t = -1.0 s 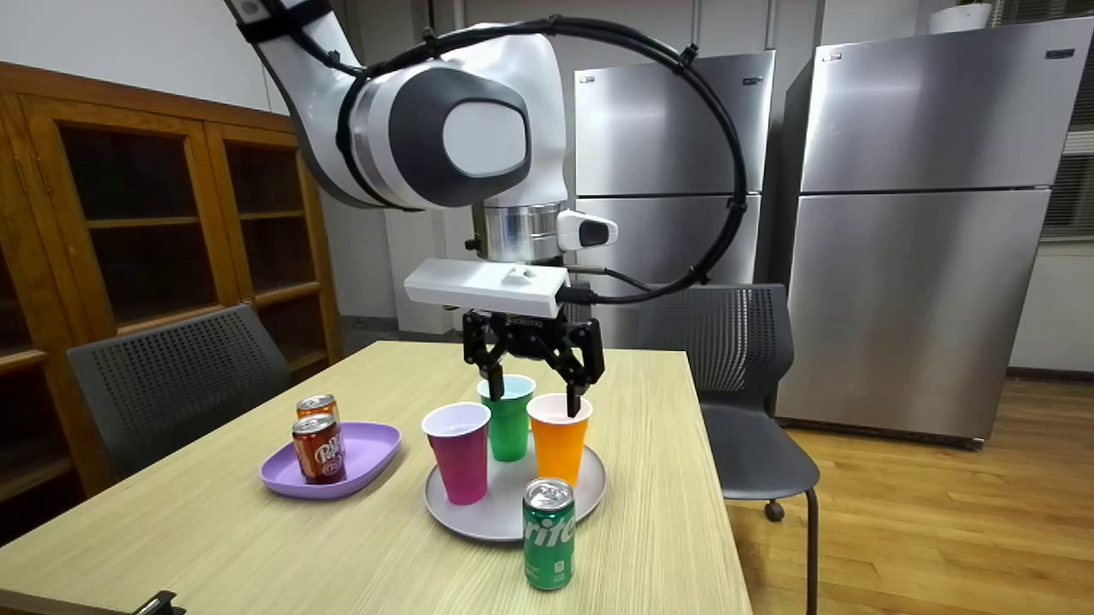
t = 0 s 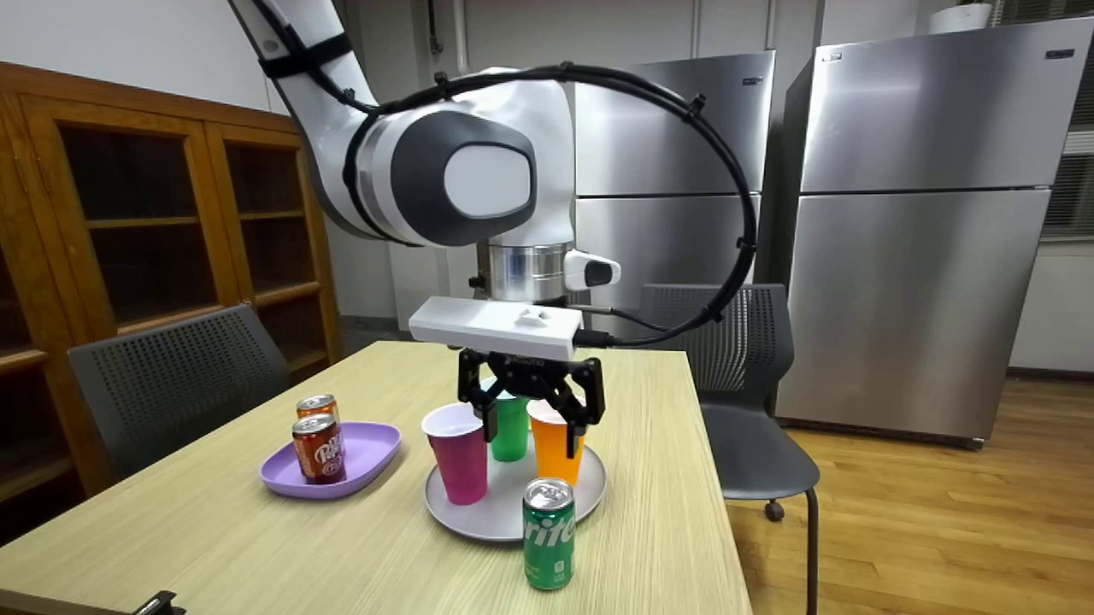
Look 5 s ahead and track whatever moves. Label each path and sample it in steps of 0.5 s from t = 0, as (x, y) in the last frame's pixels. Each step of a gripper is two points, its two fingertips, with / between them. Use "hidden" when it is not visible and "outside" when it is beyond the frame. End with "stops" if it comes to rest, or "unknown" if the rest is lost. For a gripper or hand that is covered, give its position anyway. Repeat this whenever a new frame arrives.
green Sprite can: (549, 535) (549, 535) (549, 535) (549, 535) (549, 535) (550, 535) (562, 517) (561, 471) (553, 422) (522, 382) (488, 351)
gripper: (571, 453)/(494, 442) (582, 489)/(501, 480) (583, 510)/(502, 502) (585, 518)/(507, 510) (588, 517)/(516, 510) (577, 519)/(526, 514) (590, 507)/(538, 501) (597, 464)/(545, 458) (581, 408)/(532, 406) (546, 369)/(500, 368) (513, 337)/(468, 338)

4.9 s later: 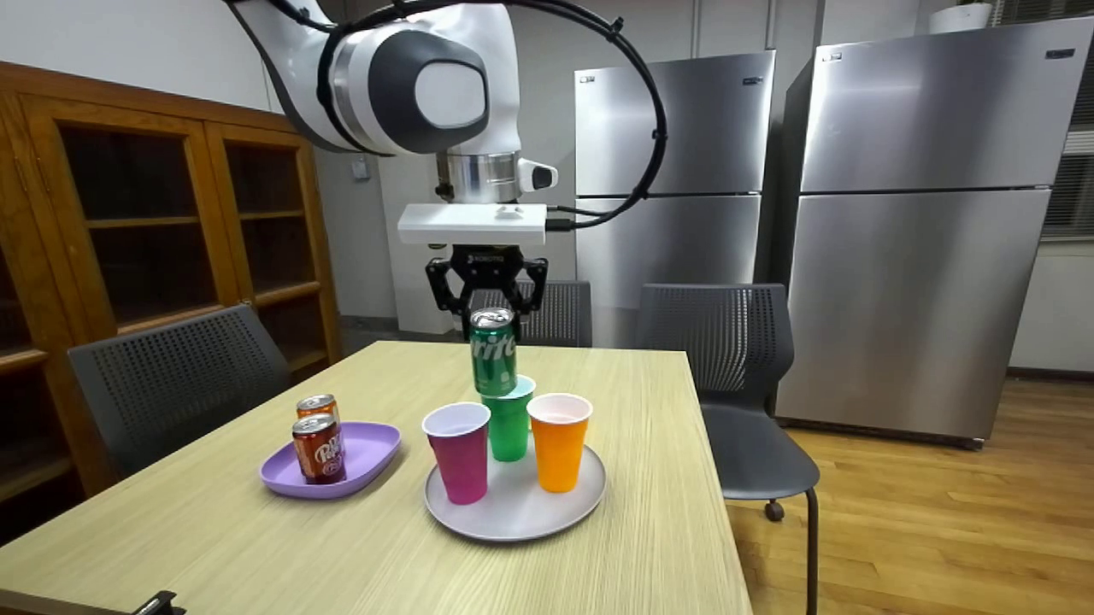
green Sprite can: (494, 352) (448, 344) (404, 338) (376, 353) (360, 372) (352, 392) (355, 410) (356, 419) (356, 422) stops
gripper: (517, 339)/(473, 340) (473, 327)/(430, 329) (427, 324)/(384, 325) (397, 339)/(354, 340) (384, 360)/(342, 361) (372, 379)/(332, 381) (377, 397)/(338, 401) (376, 402)/(337, 405) (377, 411)/(339, 414) (393, 397)/(335, 402) (407, 362)/(351, 367)

